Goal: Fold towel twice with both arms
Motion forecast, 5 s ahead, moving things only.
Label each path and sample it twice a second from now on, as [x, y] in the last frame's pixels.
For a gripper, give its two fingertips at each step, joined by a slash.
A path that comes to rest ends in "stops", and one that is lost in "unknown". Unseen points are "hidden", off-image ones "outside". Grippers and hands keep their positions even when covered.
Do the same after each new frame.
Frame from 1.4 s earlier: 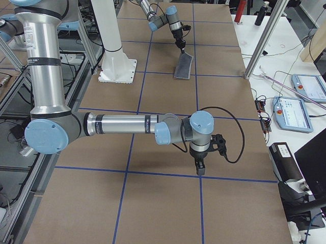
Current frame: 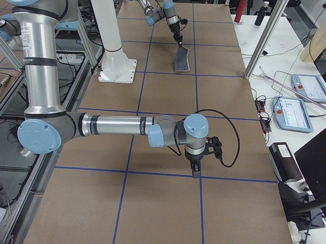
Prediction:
gray towel: [182, 59] [181, 63] [180, 66] [180, 68] stops
robot's left gripper: [181, 49]/[181, 49] [180, 52]/[180, 52] [178, 58]/[178, 58] [180, 66]/[180, 66] [184, 65]/[184, 65] [184, 65]/[185, 65] [182, 64]/[186, 66] [183, 54]/[186, 58] [190, 30]/[189, 36] [192, 8]/[190, 13] outside/[186, 1]
robot's right gripper: [192, 157]/[195, 175] [192, 156]/[195, 174] [192, 156]/[195, 174] [192, 156]/[195, 174] [193, 156]/[196, 173] [194, 155]/[197, 173] [194, 155]/[197, 173] [188, 160]/[191, 178] [178, 168]/[179, 186] [178, 167]/[179, 185] [181, 163]/[183, 182]

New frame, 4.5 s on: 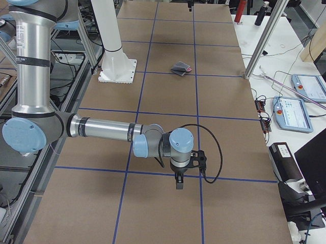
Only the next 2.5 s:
robot's left gripper: [192, 9]/[190, 14] outside/[187, 1] outside/[181, 0] outside/[178, 1] stops
robot's right gripper: [178, 167]/[179, 185] [181, 164]/[182, 182] [189, 156]/[190, 175] [188, 156]/[190, 174] stops

